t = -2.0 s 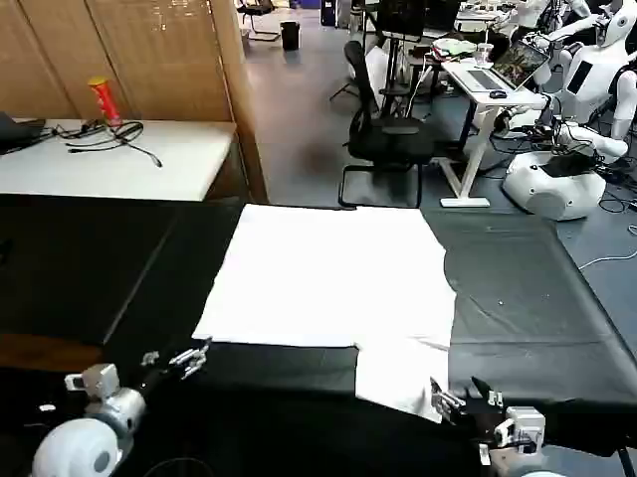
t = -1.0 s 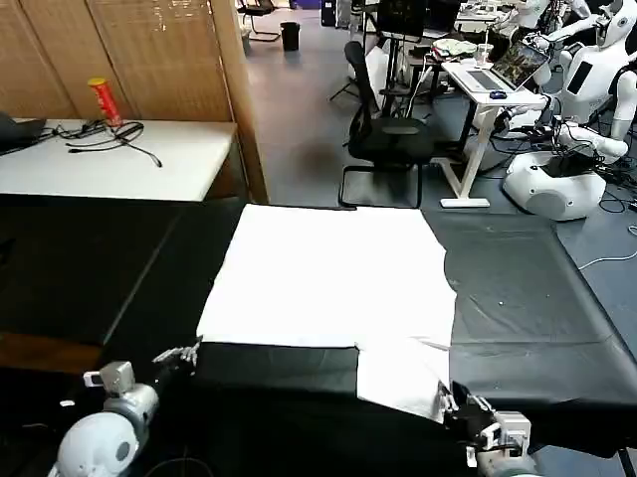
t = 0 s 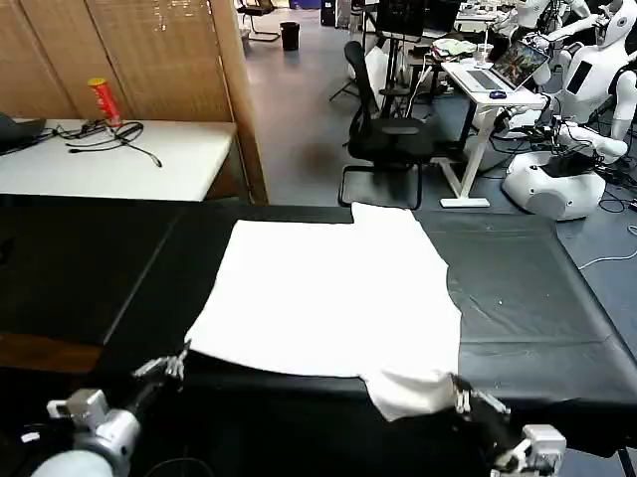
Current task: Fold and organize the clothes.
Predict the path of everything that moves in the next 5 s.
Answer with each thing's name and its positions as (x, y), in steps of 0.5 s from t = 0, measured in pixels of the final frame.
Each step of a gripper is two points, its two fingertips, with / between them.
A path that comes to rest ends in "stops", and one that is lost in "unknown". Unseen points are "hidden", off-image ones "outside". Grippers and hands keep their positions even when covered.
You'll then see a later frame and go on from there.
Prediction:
white T-shirt: (335, 309) (331, 289) (326, 276) (326, 272) (325, 269) (325, 270) (325, 275) (323, 301) (318, 314) stops
left gripper: (187, 343)/(190, 341) (192, 305)/(197, 303) (189, 292)/(199, 290) (185, 283)/(207, 282) (181, 281)/(213, 282) (186, 306)/(213, 307) (195, 321)/(199, 321) (177, 347)/(181, 346) (162, 367)/(172, 365) (157, 312)/(190, 311) (163, 280)/(203, 280)
right gripper: (451, 375)/(455, 375) (442, 312)/(446, 313) (430, 286)/(438, 285) (421, 287)/(439, 285) (415, 296)/(446, 291) (425, 321)/(451, 318) (439, 333)/(444, 334) (452, 359)/(457, 360) (448, 379)/(456, 378) (434, 327)/(465, 322) (421, 293)/(457, 284)

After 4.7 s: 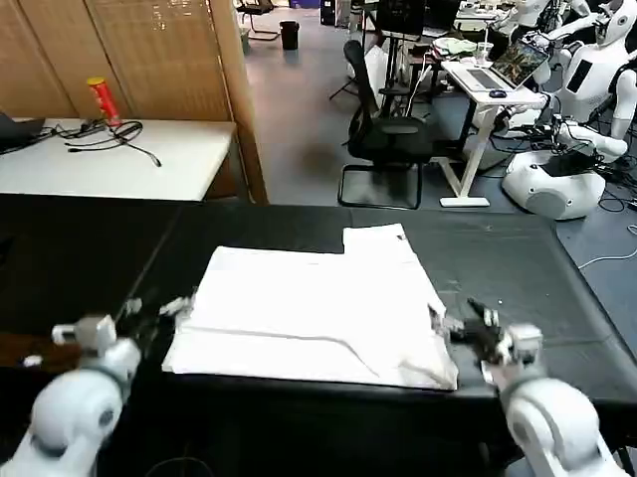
white T-shirt: (318, 315) (318, 315) (318, 315) (318, 315) (318, 315) (317, 314) (315, 315) (313, 324) (312, 335) stops
left gripper: (154, 290)/(197, 289) (169, 273)/(207, 275) (184, 256)/(217, 260) (202, 244)/(223, 248) (217, 248)/(223, 249) (215, 245)/(218, 246) (206, 246)/(210, 247) (191, 271)/(195, 272) (185, 298)/(190, 299) (182, 329)/(188, 330) (173, 300)/(199, 306)
right gripper: (429, 306)/(469, 299) (416, 284)/(449, 274) (403, 262)/(429, 249) (392, 245)/(412, 230) (398, 242)/(406, 235) (407, 240)/(412, 237) (417, 243)/(421, 241) (428, 266)/(432, 264) (429, 305)/(433, 303) (425, 333)/(430, 332) (421, 312)/(447, 308)

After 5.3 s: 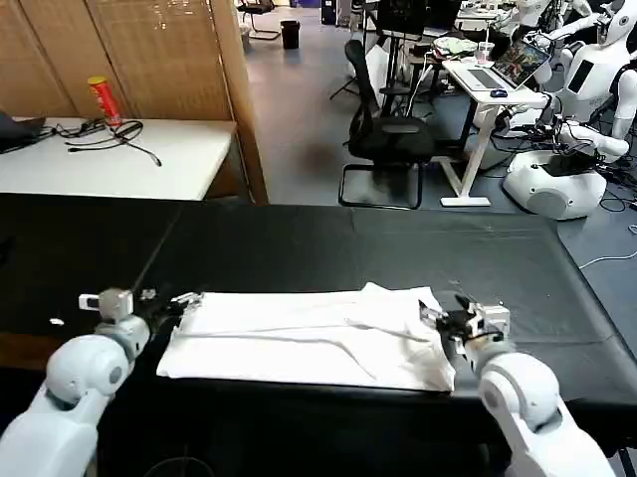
white T-shirt: (310, 338) (310, 338) (309, 337) (309, 335) (310, 334) (311, 333) (312, 333) (309, 333) (252, 324) (247, 324) (261, 324)
left gripper: (167, 283)/(205, 291) (186, 290)/(206, 292) (194, 294)/(202, 293) (189, 299)/(199, 298) (180, 306)/(202, 305) (172, 313)/(204, 312) (174, 321)/(204, 319) (187, 322)/(192, 320) (131, 301)/(136, 300) (150, 300)/(155, 299) (212, 304)/(219, 303)
right gripper: (419, 300)/(457, 294) (415, 293)/(441, 291) (420, 290)/(430, 289) (422, 290)/(433, 289) (419, 290)/(441, 289) (416, 289)/(449, 288) (416, 289)/(453, 288) (416, 289)/(454, 288) (426, 289)/(465, 290) (434, 295)/(473, 297) (436, 300)/(477, 303)

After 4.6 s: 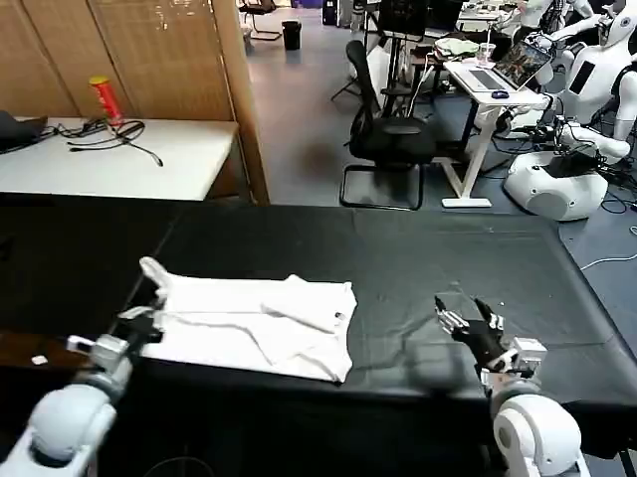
white T-shirt: (249, 324) (265, 324) (280, 325) (284, 327) (285, 328) (285, 328) (285, 328) (285, 328) (233, 312) (164, 278) (167, 287)
left gripper: (157, 301)/(163, 300) (226, 305)/(233, 304) (295, 308)/(303, 307) (312, 301)/(333, 302) (297, 289)/(335, 292) (223, 294)/(265, 294) (201, 304)/(237, 298) (216, 311)/(233, 306) (178, 287)/(185, 283) (139, 249)/(147, 246) (195, 260)/(220, 264)
right gripper: (435, 296)/(475, 298) (437, 301)/(477, 304) (439, 306)/(479, 311) (417, 307)/(457, 308) (382, 312)/(418, 306) (352, 329)/(387, 315) (365, 316)/(400, 303) (376, 302)/(414, 292) (384, 299)/(425, 291) (384, 301)/(425, 294) (369, 313)/(407, 307)

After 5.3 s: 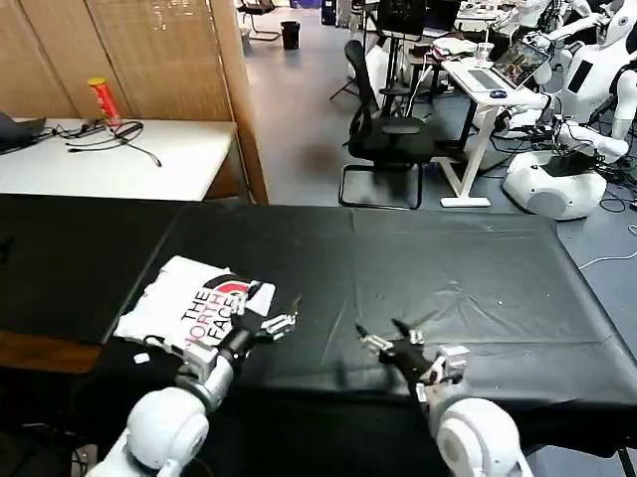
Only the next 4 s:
white T-shirt: (195, 312) (195, 312) (201, 312) (228, 314) (299, 313) (330, 313) (335, 313) stops
left gripper: (259, 285)/(301, 296) (228, 262)/(270, 275) (201, 244)/(244, 258) (189, 246)/(232, 258) (179, 256)/(222, 265) (175, 267)/(217, 274) (171, 296)/(214, 300) (166, 337)/(212, 339) (162, 379)/(209, 378)
right gripper: (355, 323)/(392, 318) (288, 325)/(322, 318) (243, 326)/(271, 318) (281, 322)/(294, 320) (361, 317)/(366, 317) (394, 305)/(418, 296) (407, 319)/(444, 308) (419, 352)/(462, 345) (431, 385)/(479, 382)

